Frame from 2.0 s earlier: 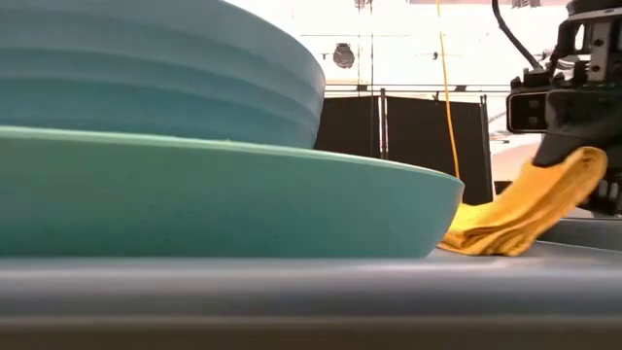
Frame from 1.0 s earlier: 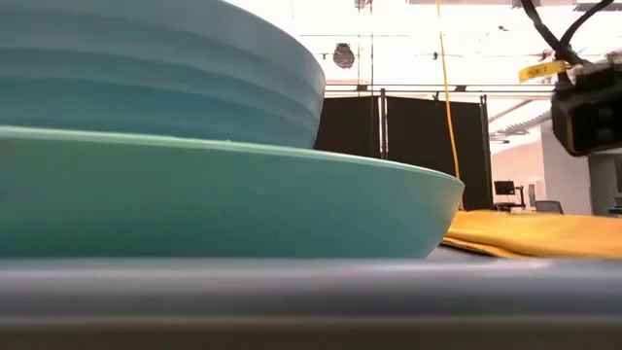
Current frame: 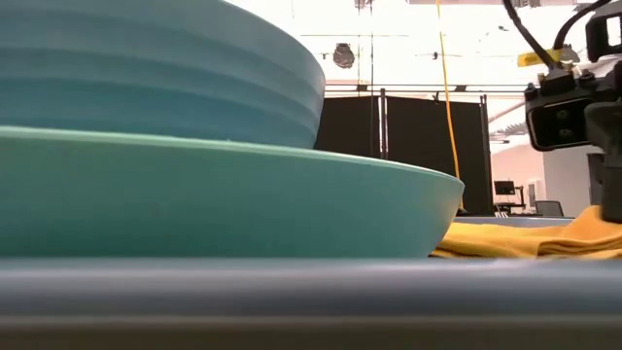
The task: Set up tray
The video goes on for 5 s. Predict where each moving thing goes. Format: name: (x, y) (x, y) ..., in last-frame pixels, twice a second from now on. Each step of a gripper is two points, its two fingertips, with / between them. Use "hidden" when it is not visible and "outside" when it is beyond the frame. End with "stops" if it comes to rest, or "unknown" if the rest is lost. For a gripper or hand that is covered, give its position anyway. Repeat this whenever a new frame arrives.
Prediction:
robot's left gripper: (188, 131)/(186, 126) (188, 131)/(186, 126) (188, 131)/(186, 126) (188, 131)/(186, 126) (188, 131)/(186, 126) (185, 111)/(181, 105) (189, 118)/(189, 118) (195, 119)/(195, 119) (166, 103)/(166, 103) (157, 112)/(157, 112) (157, 112)/(156, 109)
robot's right gripper: outside outside outside outside outside (407, 37)/(398, 70) (439, 10)/(437, 28) (446, 15)/(446, 29) (449, 42)/(453, 51) (483, 69)/(493, 75) (529, 111)/(542, 108)

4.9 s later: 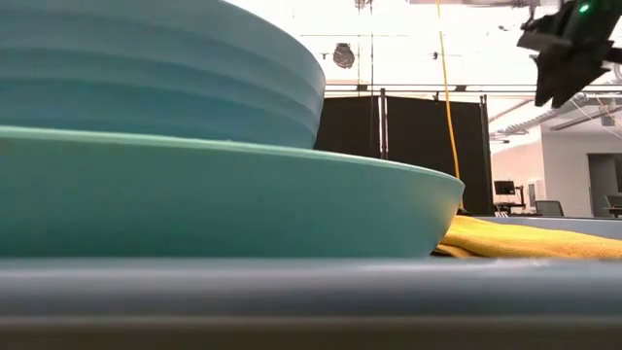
orange-handled fork: hidden hidden hidden hidden hidden hidden hidden (548, 131) (552, 150) (550, 150) (549, 177)
robot's right gripper: (530, 101)/(544, 100) (502, 145)/(515, 144) (527, 181)/(544, 180) (525, 204)/(542, 204) (518, 216)/(534, 216) (516, 208)/(516, 208) (471, 158)/(471, 158) (539, 111)/(539, 111) (534, 149)/(534, 149) (491, 140)/(491, 140) (465, 190)/(465, 190)

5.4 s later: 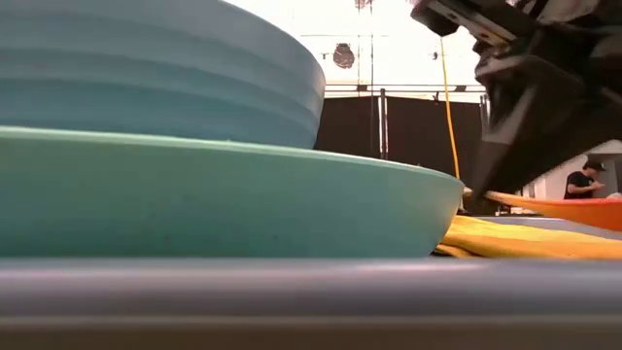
orange-handled fork: (549, 206) (554, 220) (544, 228) (530, 240) stops
robot's right gripper: (491, 191)/(491, 191) (509, 204)/(509, 204) (489, 195)/(504, 203) (438, 146)/(452, 155) (430, 92)/(436, 93) (463, 90)/(465, 94) (429, 141)/(433, 145) (384, 170)/(389, 174) (375, 190)/(380, 193) (374, 206)/(379, 208) (373, 205)/(379, 207)

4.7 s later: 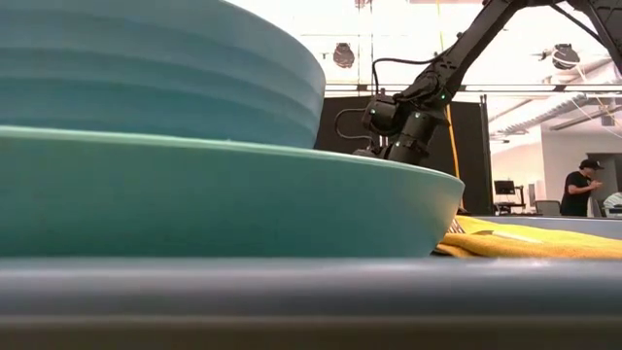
robot's right gripper: (372, 205)/(378, 207) (373, 205)/(379, 207) (373, 207)/(379, 209) (369, 206)/(378, 209) (377, 213)/(386, 215) (364, 216)/(373, 220) (354, 219)/(363, 223) (356, 220)/(356, 220) (333, 185)/(333, 185) (359, 144)/(359, 144) (327, 199)/(333, 202)

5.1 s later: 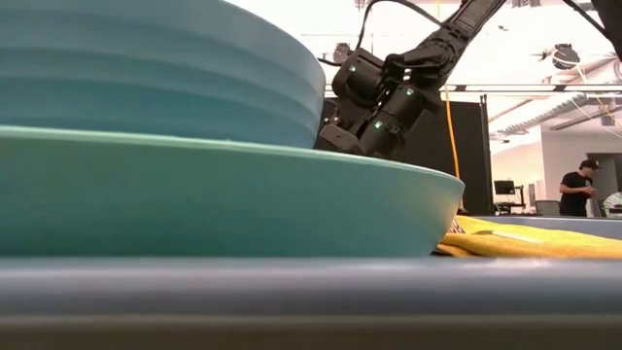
orange-handled spoon: hidden hidden hidden hidden (426, 162) (536, 145) (501, 60) (501, 19) (447, 39) (424, 41) (409, 34)
robot's left gripper: (157, 112)/(157, 109) (157, 112)/(157, 109) (157, 112)/(157, 109) (157, 112)/(157, 109) (157, 111)/(157, 109) (157, 110)/(157, 107) (158, 108)/(157, 105) (158, 108)/(157, 105) (158, 108)/(157, 105) (163, 76)/(163, 72) (178, 30)/(175, 25)
robot's right gripper: (327, 199)/(335, 202) (330, 212)/(340, 216) (333, 228)/(334, 229) (341, 215)/(341, 215) (411, 160)/(411, 160) (548, 140)/(548, 140) (510, 39)/(510, 40) outside outside (387, 1)/(387, 2) outside

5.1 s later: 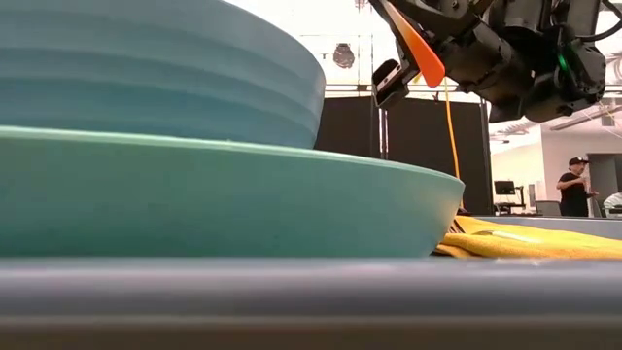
orange-handled spoon: (406, 33) (417, 24) (427, 15) (437, 6) (435, 6) (433, 7) (431, 6) (429, 6) hidden hidden (544, 26)
robot's left gripper: (181, 20)/(178, 15) (243, 34)/(242, 30) outside outside outside outside outside outside outside outside (477, 28)/(477, 26)
robot's right gripper: outside outside outside outside outside outside outside outside outside outside outside/(433, 4)

